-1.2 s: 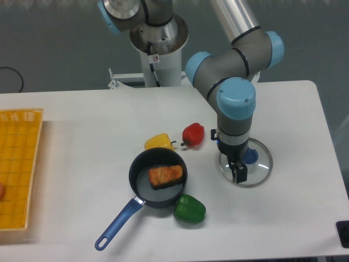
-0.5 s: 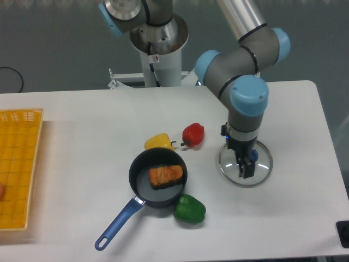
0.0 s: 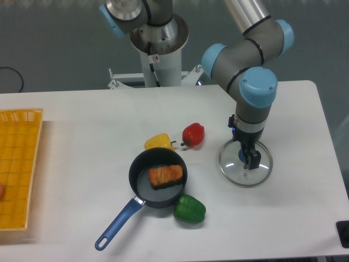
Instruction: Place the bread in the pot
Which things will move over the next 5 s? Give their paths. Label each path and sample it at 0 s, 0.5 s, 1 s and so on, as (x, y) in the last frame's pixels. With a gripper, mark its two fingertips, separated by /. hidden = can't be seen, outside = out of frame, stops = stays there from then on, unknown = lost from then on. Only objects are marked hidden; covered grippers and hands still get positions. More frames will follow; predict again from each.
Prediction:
glass lid with blue knob: (245, 162) (245, 162) (245, 162) (245, 162) (245, 162) (245, 162) (246, 162) (246, 161) (247, 161) (247, 158) (241, 154)
gripper: (248, 165)/(237, 140) (244, 165)/(234, 140) (251, 166)/(241, 141) (253, 168)/(243, 143) (254, 168)/(243, 143) (253, 168)/(243, 145) (251, 166)/(243, 148) (251, 166)/(243, 148) (250, 165)/(244, 149) (252, 162)/(245, 146) (242, 156)/(236, 140)

